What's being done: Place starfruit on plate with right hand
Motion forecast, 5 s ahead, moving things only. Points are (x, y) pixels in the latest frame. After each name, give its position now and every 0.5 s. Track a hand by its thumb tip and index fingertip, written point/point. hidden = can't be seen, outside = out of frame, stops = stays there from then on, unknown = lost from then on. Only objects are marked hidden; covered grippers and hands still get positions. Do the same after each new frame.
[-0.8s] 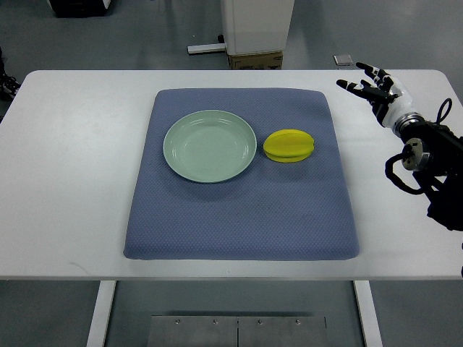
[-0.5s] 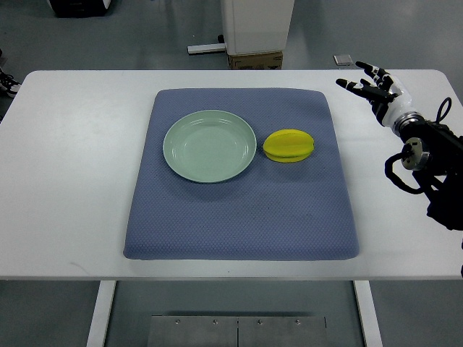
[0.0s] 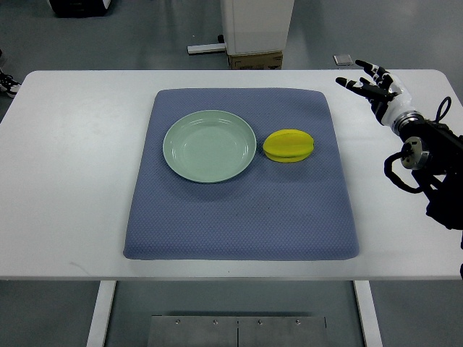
yellow starfruit: (289, 146) (289, 146) (289, 146) (289, 146) (289, 146) (288, 146) (287, 145) (289, 144) (280, 103) (237, 103) (218, 125)
right robot hand: (336, 80)/(356, 61) (330, 80)/(350, 61) (312, 85)/(327, 58) (296, 97)/(305, 63) (285, 132)/(280, 95) (276, 160)/(261, 122) (279, 163)/(263, 129) (279, 157)/(268, 133) (269, 117)/(258, 90) (228, 118)/(214, 92) (209, 140)/(194, 114)

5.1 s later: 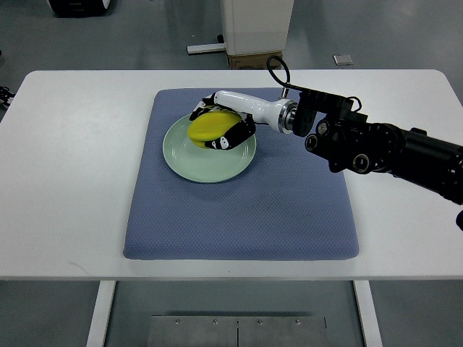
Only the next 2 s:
yellow starfruit: (214, 129) (222, 144) (228, 156) stops
right robot hand: (205, 145)/(190, 119) (214, 158)/(195, 127) (216, 161)/(197, 125) (215, 122)/(205, 80) (268, 78)/(277, 43)

